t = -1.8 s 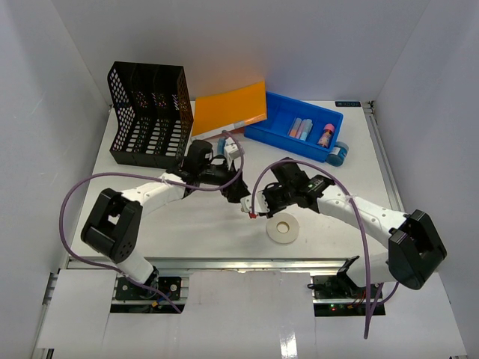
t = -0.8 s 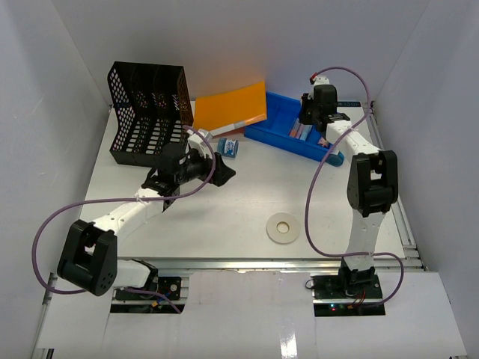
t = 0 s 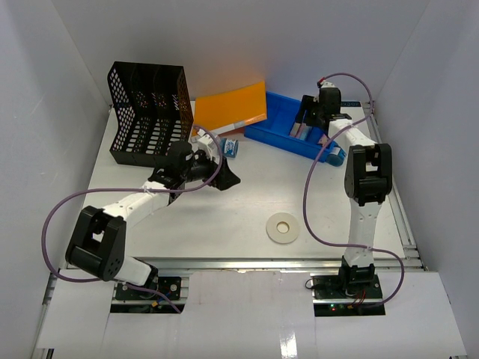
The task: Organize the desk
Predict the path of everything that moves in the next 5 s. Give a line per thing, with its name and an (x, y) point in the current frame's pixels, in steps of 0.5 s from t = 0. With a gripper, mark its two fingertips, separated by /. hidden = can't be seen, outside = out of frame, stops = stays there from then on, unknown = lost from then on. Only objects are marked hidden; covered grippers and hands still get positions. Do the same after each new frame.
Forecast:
white tape roll: (283, 228) (283, 228) (283, 228) (283, 228) (280, 225) (280, 223) (287, 211) (289, 202) (289, 200) (289, 202) (287, 204)
robot's left gripper: (226, 171)/(240, 180) (253, 200)/(265, 215) (268, 211)/(285, 221) (266, 213)/(282, 223) (269, 216)/(276, 221) (268, 216)/(275, 220) (277, 203)/(284, 205) (277, 193)/(283, 195) (270, 187)/(289, 193) (263, 193)/(272, 204) (277, 198)/(280, 206)
robot's right gripper: (297, 118)/(311, 120) (294, 163)/(304, 145) (306, 197)/(318, 177) (307, 196)/(320, 176) (309, 195)/(322, 176) (307, 196)/(319, 182) (296, 188)/(308, 187) (295, 189)/(297, 189) (296, 187)/(297, 187) (296, 189)/(296, 189) (294, 194)/(293, 193)

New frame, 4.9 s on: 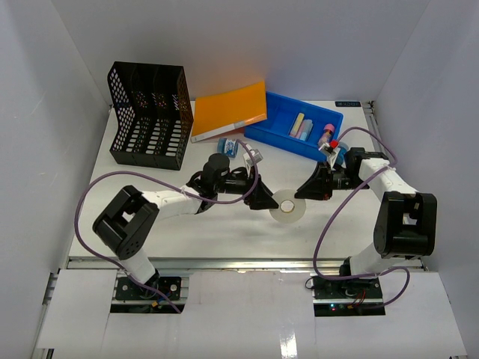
white tape roll: (287, 206) (282, 187) (276, 167) (277, 139) (286, 109) (290, 119) hidden (290, 126) stops
robot's left gripper: (274, 197)/(279, 206) (281, 201)/(281, 202) (272, 200)/(273, 201) (274, 128)/(275, 129) (280, 109)/(281, 109) (278, 113)/(289, 118) (281, 116)/(299, 125) (237, 151)/(256, 167) (224, 169)/(242, 186) stops
robot's right gripper: (294, 194)/(294, 193) (294, 196)/(293, 192) (298, 199)/(298, 185) (311, 183)/(327, 168) (323, 173)/(343, 164) (325, 173)/(345, 166) (335, 173)/(356, 169) (338, 181)/(358, 181) (349, 149)/(366, 157) (342, 149)/(356, 160) (335, 145)/(347, 156)

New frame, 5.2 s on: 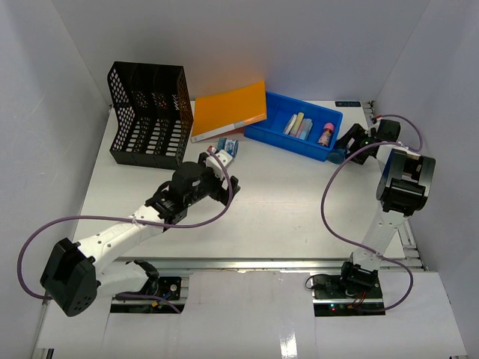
yellow highlighter: (297, 124) (297, 124) (297, 124) (297, 124) (298, 124) (307, 126) stops
white tape roll: (290, 125) (290, 125) (290, 125) (290, 125) (292, 125) (300, 128) stops
blue jar with white label: (338, 153) (342, 153) (345, 152) (336, 141) (327, 131) (334, 133) (338, 127) (311, 112) (280, 105) (279, 112) (277, 117)
blue compartment tray: (294, 125) (294, 125) (294, 125) (294, 125) (295, 125) (303, 128) stops
pink-capped tube: (326, 135) (326, 135) (326, 135) (326, 135) (326, 135) hidden hidden (340, 135) (340, 135) hidden hidden
robot's right gripper: (333, 146)/(345, 156) (337, 148)/(349, 157) (338, 153)/(351, 157) (322, 124)/(336, 125) (320, 128)/(333, 131) (327, 133)/(343, 136) (339, 127)/(355, 130) (302, 103)/(317, 101) (272, 108)/(286, 108) (271, 104)/(289, 105) (286, 121)/(302, 111)

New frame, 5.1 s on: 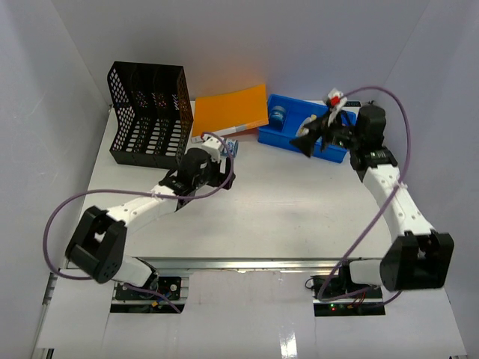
blue jar with patterned label: (228, 147) (228, 147) (228, 147) (228, 148) (232, 149) (246, 144) (279, 112) (280, 117) (280, 122) hidden hidden
robot's left gripper: (214, 168)/(235, 176) (220, 147)/(241, 152) (219, 139)/(240, 145) (216, 139)/(236, 145) (220, 142)/(237, 147) (237, 144)/(253, 149) (268, 104)/(284, 108) (269, 117)/(284, 121) (269, 117)/(284, 122) (274, 120)/(289, 126) (281, 125)/(295, 132)
robot's right gripper: (289, 142)/(302, 127) (305, 177)/(316, 161) (305, 178)/(316, 162) (305, 178)/(316, 162) (305, 177)/(316, 162) (305, 177)/(316, 162) (307, 176)/(319, 161) stops

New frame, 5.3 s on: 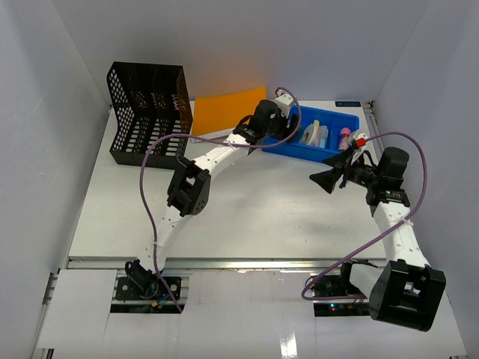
orange folder: (229, 114) (229, 114) (229, 115) (229, 115) (229, 116) (229, 116) (229, 116) (229, 116) (229, 116) (229, 116) (227, 103)
robot's left gripper: (283, 126)/(298, 134) (269, 124)/(285, 131) (267, 124)/(283, 131) (266, 127)/(281, 135) (267, 128)/(286, 137) (264, 110)/(284, 121) (215, 128)/(232, 143) (228, 127)/(241, 144) (235, 117)/(246, 132) (238, 119)/(240, 121) (235, 99)/(237, 101)

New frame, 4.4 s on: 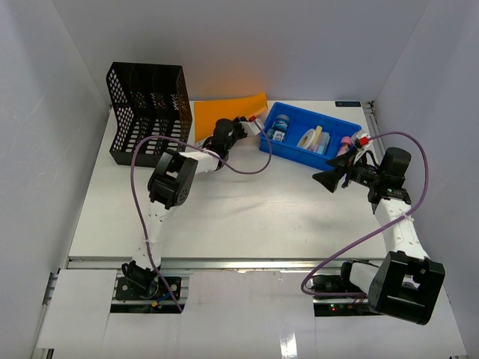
orange folder: (229, 117) (228, 105) (216, 87) (238, 150) (245, 178) (247, 184) (254, 196) (253, 200) (225, 167) (180, 96) (157, 66)
robot's left gripper: (238, 119)/(239, 120) (236, 106)/(238, 108) (211, 77)/(214, 79) (222, 133)/(223, 134) (226, 168)/(226, 170) (228, 170)/(229, 172) (238, 168)/(239, 176) (245, 178)/(245, 178) (215, 154)/(215, 154) (166, 93)/(166, 93) (143, 63)/(143, 63)
robot's right gripper: (313, 174)/(325, 161) (314, 174)/(327, 161) (316, 173)/(329, 161) (305, 183)/(311, 168) (285, 178)/(285, 162) (284, 183)/(281, 177) (282, 183)/(282, 183) (285, 187)/(283, 183) (299, 178)/(297, 166) (297, 168)/(301, 152) (296, 171)/(301, 157)

